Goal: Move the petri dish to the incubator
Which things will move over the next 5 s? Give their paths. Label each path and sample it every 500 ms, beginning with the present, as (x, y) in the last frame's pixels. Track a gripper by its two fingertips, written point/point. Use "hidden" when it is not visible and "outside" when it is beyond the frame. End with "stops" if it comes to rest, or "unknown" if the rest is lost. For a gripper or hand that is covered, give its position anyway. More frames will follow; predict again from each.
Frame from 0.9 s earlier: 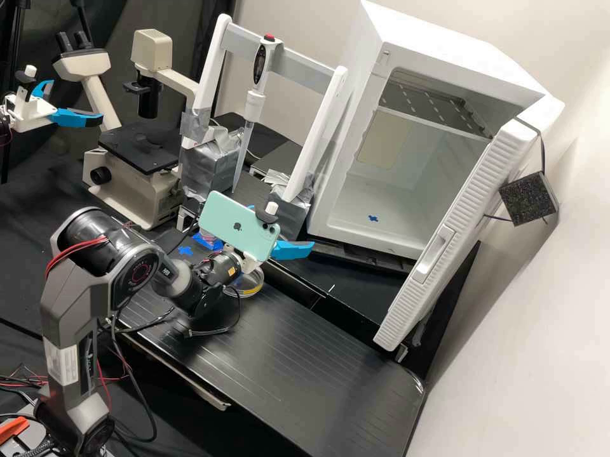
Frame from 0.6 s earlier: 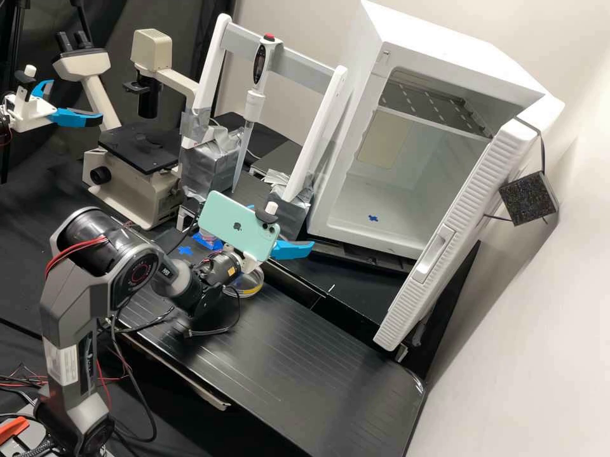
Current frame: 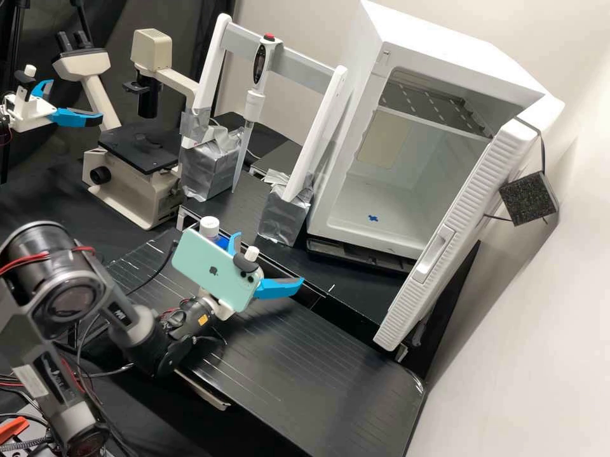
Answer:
clear petri dish: (240, 276) (240, 276) (240, 276) (240, 276) (240, 276) (240, 276) (240, 276) (239, 276) (239, 275) (241, 277) (265, 280)
robot's right gripper: (302, 281)/(241, 236) (279, 279)/(211, 239) (273, 288)/(206, 249) (273, 287)/(205, 253) (273, 285)/(205, 251) (274, 287)/(207, 253) (276, 289)/(210, 254) (271, 282)/(222, 256) (271, 282)/(222, 257) (271, 283)/(222, 256) (291, 299)/(246, 264)

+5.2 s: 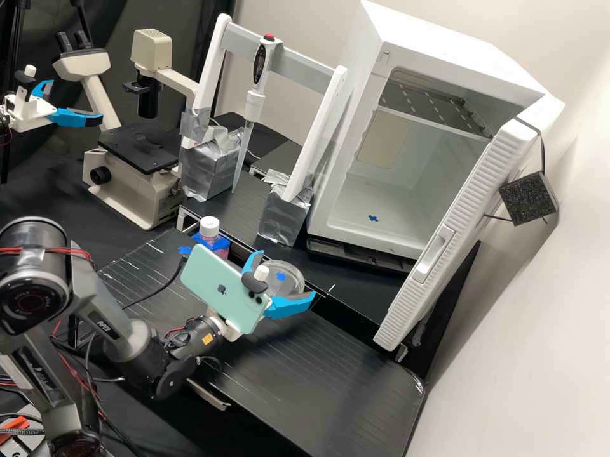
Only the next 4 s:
clear petri dish: (280, 282) (351, 247) (371, 229) hidden hidden hidden hidden hidden (374, 214)
robot's right gripper: (309, 296)/(264, 259) (377, 264)/(332, 225) (404, 240)/(361, 206) (408, 214)/(364, 188) (400, 217)/(356, 196) (410, 223)/(351, 195) (405, 223)/(346, 195) (400, 230)/(339, 202) (399, 265)/(338, 223)

